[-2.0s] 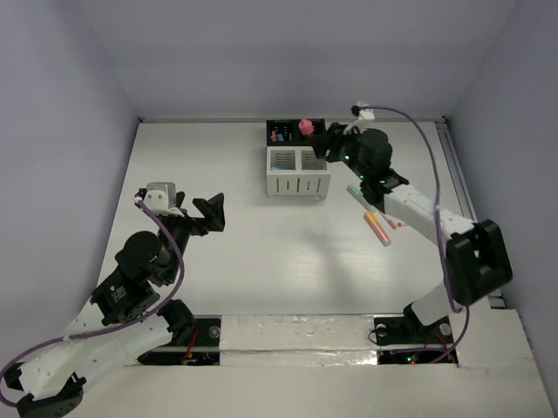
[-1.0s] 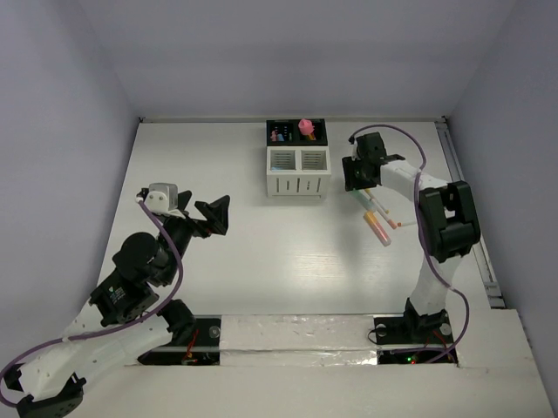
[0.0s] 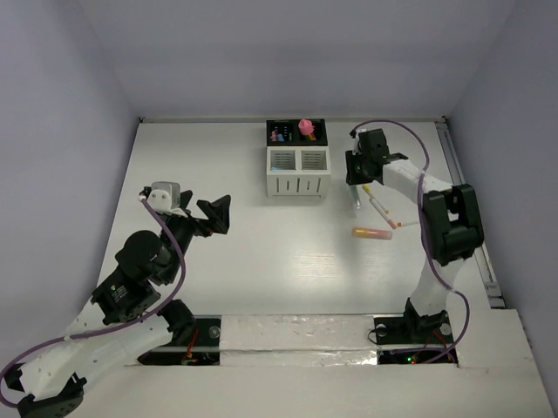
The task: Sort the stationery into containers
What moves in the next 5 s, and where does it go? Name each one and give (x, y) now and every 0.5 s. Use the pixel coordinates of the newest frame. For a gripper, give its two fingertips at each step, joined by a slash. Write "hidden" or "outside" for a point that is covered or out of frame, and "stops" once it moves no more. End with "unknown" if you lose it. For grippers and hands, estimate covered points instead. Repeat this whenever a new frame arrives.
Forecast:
green highlighter: (354, 192) (325, 155) (284, 152) (285, 147) (285, 166) stops
orange highlighter: (372, 233) (372, 233) (372, 233) (372, 233) (372, 233) (372, 233) (372, 233) (371, 239) (370, 239) (324, 185) (288, 151)
right gripper: (348, 184)/(357, 182) (327, 154)/(319, 141) (287, 154)/(279, 141) (288, 148)/(279, 133) (298, 165)/(290, 148) (332, 192)/(333, 173) (350, 232)/(358, 217) (359, 237)/(367, 230) (360, 234)/(369, 229) (324, 188)/(318, 180) (294, 156)/(285, 144)

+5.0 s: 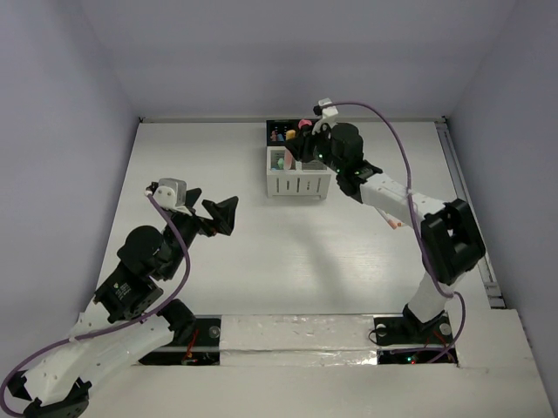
orange highlighter: (289, 151) (284, 153) (285, 164) stops
white marker with yellow cap: hidden hidden hidden hidden (376, 199) (375, 199) (373, 200) (374, 198) (342, 147) (313, 145) (311, 150)
white marker with salmon cap: (383, 213) (383, 213) (383, 213) hidden (383, 213) (380, 215) (375, 219) stops
right gripper: (295, 156)/(285, 144) (289, 158)/(279, 145) (290, 166)/(280, 150) (323, 172)/(321, 157) (372, 187)/(383, 189) (364, 190)/(373, 187) (366, 190)/(372, 189) (368, 187)/(373, 186) (343, 142)/(339, 132) (316, 141)/(311, 131) (316, 146)/(310, 137)

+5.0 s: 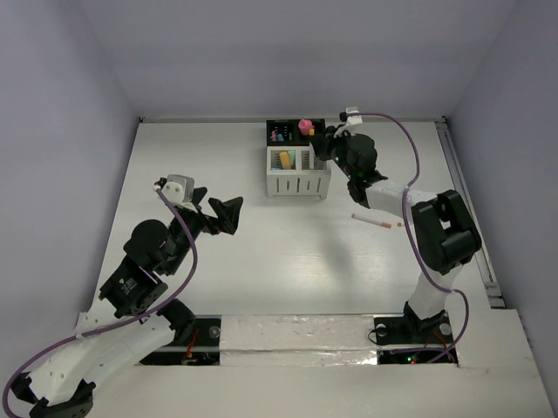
white marker with yellow cap: (311, 151) (316, 161) stops
white marker with orange cap: (416, 222) (416, 222) (416, 222) (416, 221) (416, 220) (416, 220) (416, 220) (417, 220) (418, 217) (401, 175) (363, 156)
left gripper: (206, 187)/(242, 198) (205, 188)/(242, 198) (205, 191)/(239, 206) (201, 194)/(234, 210) (197, 197)/(229, 215) (197, 197)/(229, 215) (197, 197)/(229, 215) (197, 197)/(229, 215) (198, 196)/(231, 214) (205, 194)/(237, 210) (205, 190)/(238, 203)
right gripper: (316, 146)/(310, 138) (328, 150)/(325, 134) (410, 186)/(398, 175) (421, 211)/(407, 194) (432, 236)/(416, 212) (433, 232)/(416, 209) (433, 228)/(417, 207) (429, 220)/(420, 207) (426, 213)/(421, 207) (409, 170)/(404, 164) (369, 153)/(364, 146)

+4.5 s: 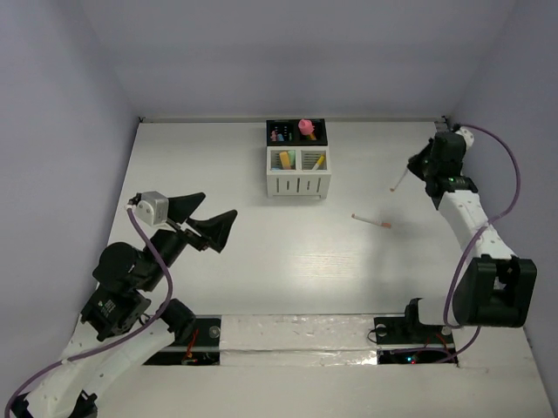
white marker with orange cap: (404, 176) (366, 158) (328, 139) (315, 161) (310, 164) stops
white marker with salmon cap: (371, 221) (371, 221) (371, 221) (371, 221) (371, 221) (371, 221) (371, 221) (370, 216) (367, 209) (377, 209) (373, 206)
left gripper: (205, 194)/(237, 211) (205, 190)/(238, 203) (205, 186)/(240, 196) (205, 185)/(241, 194) (202, 185)/(237, 196) (197, 186)/(233, 197) (195, 188)/(230, 200) stops
right gripper: (412, 172)/(407, 165) (371, 155)/(367, 147) (331, 138)/(326, 128) (315, 158)/(308, 149) (338, 189)/(326, 182) (360, 220)/(344, 211) (381, 233)/(362, 217) (380, 223)/(364, 210) (377, 209)/(366, 201) (378, 201)/(371, 199) (375, 199)/(369, 197)

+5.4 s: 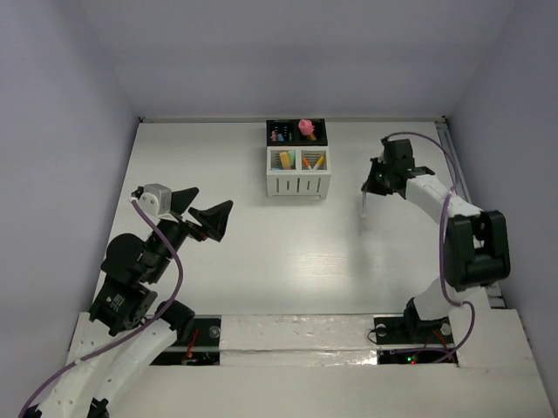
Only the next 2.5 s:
white marker with salmon cap: (364, 199) (343, 170) (321, 140) (316, 146) (313, 157) (310, 164)
left gripper: (198, 188)/(233, 201) (199, 187)/(234, 199) (200, 186)/(234, 196) (197, 186)/(232, 195) (194, 185)/(229, 193) (189, 185)/(225, 192)
right gripper: (367, 192)/(362, 190) (346, 165)/(340, 159) (324, 138)/(318, 127) (345, 141)/(352, 135) (374, 149)/(396, 149) (400, 158)/(432, 161)

